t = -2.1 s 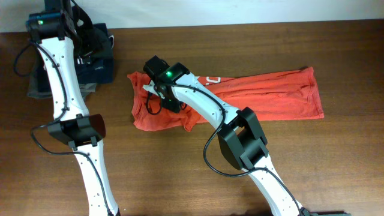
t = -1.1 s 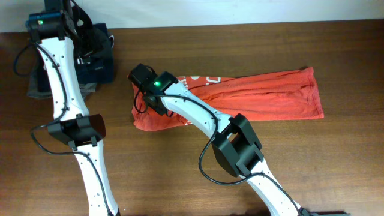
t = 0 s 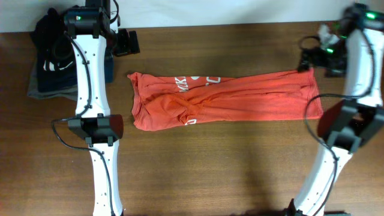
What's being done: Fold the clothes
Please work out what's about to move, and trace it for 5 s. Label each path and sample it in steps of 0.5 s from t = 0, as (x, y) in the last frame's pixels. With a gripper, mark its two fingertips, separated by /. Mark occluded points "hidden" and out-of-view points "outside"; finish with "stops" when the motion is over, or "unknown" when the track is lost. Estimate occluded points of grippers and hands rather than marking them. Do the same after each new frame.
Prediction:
robot's right gripper: (299, 72)/(325, 77) (314, 87)/(334, 94) (303, 93)/(322, 98) (293, 93)/(299, 94) (307, 95)/(307, 95) (307, 84)/(307, 84) (270, 84)/(283, 80) (269, 89)/(284, 86) (268, 105)/(270, 105) (262, 113)/(266, 112) (253, 102)/(271, 101)

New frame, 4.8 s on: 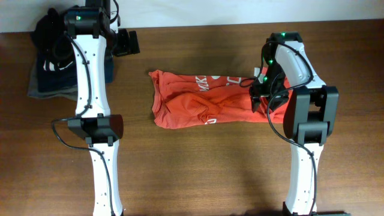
red T-shirt with white lettering: (224, 99) (224, 99) (224, 99) (224, 99) (224, 99) (223, 99) (225, 100) (235, 100) (229, 99) stops
robot's right gripper: (253, 111)/(270, 111) (267, 73)/(294, 74) (299, 78)/(319, 83) (286, 87)/(304, 90) (282, 88)/(297, 92) (276, 91)/(286, 94) (283, 96)/(283, 97) (304, 93)/(305, 93) (270, 90)/(274, 89) (248, 96)/(258, 92) (272, 85)/(279, 85)

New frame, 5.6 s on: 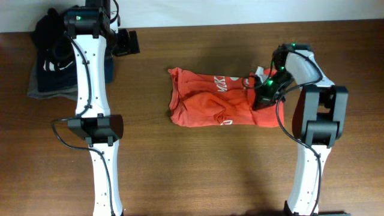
red T-shirt with white lettering: (227, 100) (226, 100) (226, 100) (226, 100) (226, 100) (226, 100) (226, 100) (226, 100) (225, 100) (194, 99) (178, 98)
robot's left gripper: (109, 57)/(137, 51) (109, 57)/(137, 51) (109, 57)/(137, 51) (112, 57)/(139, 50) (139, 75)/(163, 70) (161, 91)/(180, 86) (165, 96)/(183, 89) (184, 102)/(201, 98) (186, 102)/(186, 102) (139, 97)/(140, 97) (152, 87)/(153, 87)
robot's right gripper: (254, 109)/(254, 109) (254, 88)/(255, 88) (260, 80)/(262, 81) (254, 86)/(257, 87) (264, 66)/(283, 71) (268, 69)/(289, 73) stops

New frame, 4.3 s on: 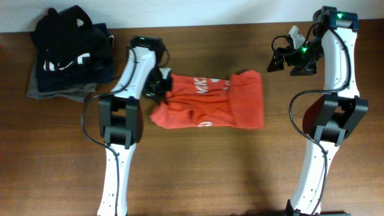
red T-shirt with white lettering: (208, 100) (173, 98) (187, 99) (194, 100) (201, 102) (204, 103) (204, 103) (204, 103) (204, 103) (204, 102) (207, 101)
robot's left gripper: (164, 104)/(165, 104) (136, 87)/(137, 87) (185, 94)/(186, 94) (203, 100)/(204, 101) (214, 103)/(215, 104) (223, 103)/(235, 113) (166, 54)/(196, 59) (108, 54)/(138, 45) (112, 62)/(140, 54) (112, 65)/(141, 57) (112, 66)/(141, 58)
robot's right gripper: (269, 70)/(290, 74) (269, 70)/(290, 74) (269, 69)/(290, 73) (272, 70)/(293, 74) (288, 70)/(309, 77) (288, 70)/(309, 77) (276, 70)/(295, 76) (218, 86)/(236, 79) (206, 93)/(223, 83) (214, 87)/(215, 87) (240, 74)/(240, 74)

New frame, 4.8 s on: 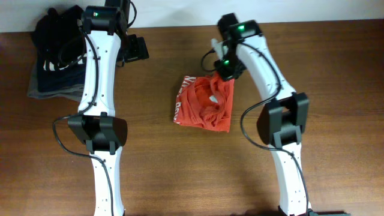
red T-shirt with white lettering: (205, 102) (212, 99) (216, 97) (216, 98) (220, 98) (225, 98) (229, 98) (229, 98) (229, 99) (231, 101) (233, 103)
robot's right gripper: (227, 78)/(228, 78) (245, 76)/(260, 71) (242, 77)/(259, 76) (213, 90)/(229, 88) (231, 89)/(243, 88) (241, 89)/(242, 89) (263, 97)/(266, 97) (261, 95)/(279, 96) (232, 97)/(248, 101) (239, 111)/(250, 114) (255, 119)/(255, 119)

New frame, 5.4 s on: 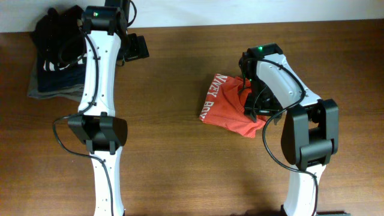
red T-shirt with white lettering: (235, 105) (235, 105) (235, 105) (237, 105) (237, 105) (237, 105) (237, 105) (246, 107) stops
robot's left gripper: (113, 64)/(141, 57) (113, 63)/(141, 56) (113, 64)/(141, 56) (113, 64)/(141, 56) (113, 64)/(141, 56) (113, 64)/(141, 56) (113, 64)/(141, 56) (113, 64)/(141, 56) (128, 62)/(155, 56) (191, 84)/(211, 82) (204, 93)/(220, 89)
robot's right gripper: (256, 122)/(276, 124) (233, 90)/(256, 88) (227, 92)/(239, 90) (245, 92)/(245, 92) (245, 98)/(271, 97) (255, 98)/(278, 102) (249, 111)/(267, 116) (271, 115)/(289, 118) (280, 81)/(309, 88) (309, 77)/(335, 90) (312, 77)/(338, 91)

